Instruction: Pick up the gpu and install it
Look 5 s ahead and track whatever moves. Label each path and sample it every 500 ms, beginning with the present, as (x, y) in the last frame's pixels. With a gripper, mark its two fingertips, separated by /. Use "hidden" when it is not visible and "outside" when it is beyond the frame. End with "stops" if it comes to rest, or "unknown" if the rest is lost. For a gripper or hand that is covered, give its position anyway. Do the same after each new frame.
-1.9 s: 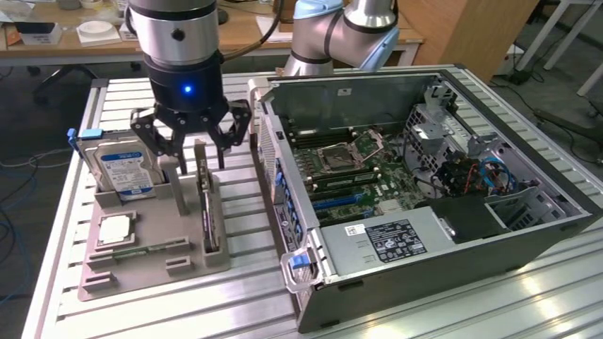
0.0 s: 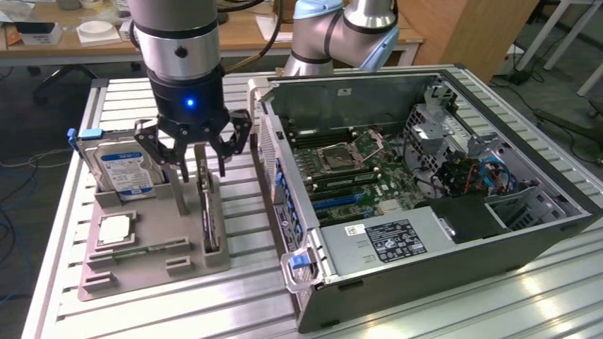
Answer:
gripper: (221, 175)/(188, 180) (221, 177)/(188, 182) (221, 179)/(189, 184) (221, 181)/(189, 186) (221, 183)/(190, 188) (222, 184)/(190, 189) stops

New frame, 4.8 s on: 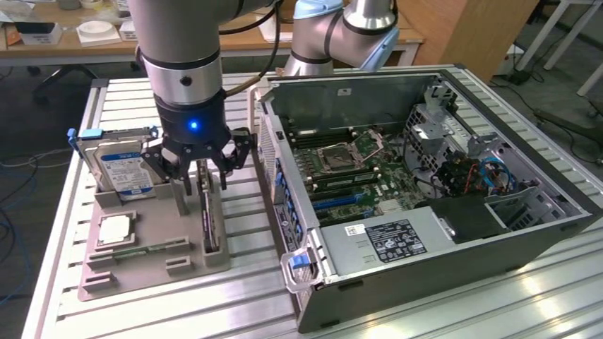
gripper: (222, 188)/(191, 193) (222, 189)/(191, 194) (222, 190)/(192, 196) (223, 192)/(192, 198) (223, 194)/(192, 199) (223, 196)/(193, 201) (223, 197)/(193, 202) stops

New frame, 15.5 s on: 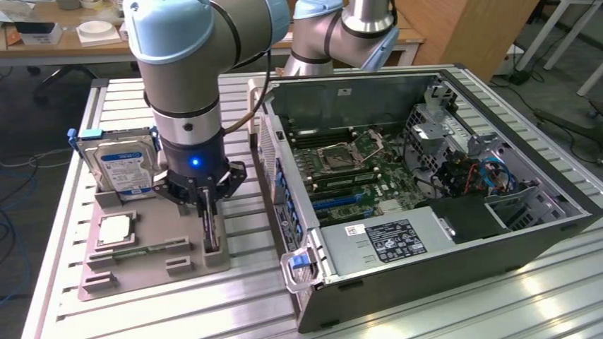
graphics card: (207, 208) (207, 207) (207, 206) (206, 203) (206, 201) (205, 198) (204, 195) (204, 193) (203, 190) (202, 187) (201, 183)
gripper: (213, 213)/(203, 215) (213, 213)/(203, 215) (213, 211)/(202, 213) (212, 208)/(202, 210) (212, 205)/(201, 207) (211, 202)/(200, 204) (210, 198)/(199, 200) (210, 196)/(199, 197) (210, 193)/(198, 195) (209, 189)/(198, 191) (208, 185)/(197, 187)

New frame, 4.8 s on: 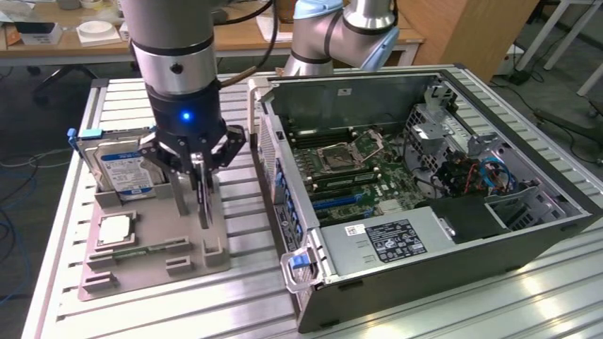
graphics card: (202, 185) (200, 180) (200, 177) (199, 176) (199, 174) (199, 173) (199, 170) (200, 167) (200, 164) (199, 159) (197, 156)
gripper: (209, 187)/(197, 189) (208, 182)/(196, 183) (207, 178)/(195, 179) (207, 177)/(195, 178) (207, 177)/(195, 178) (207, 175)/(195, 176) (207, 172)/(195, 173) (207, 168)/(195, 170) (206, 166)/(194, 167) (205, 159)/(193, 160) (204, 155)/(192, 157)

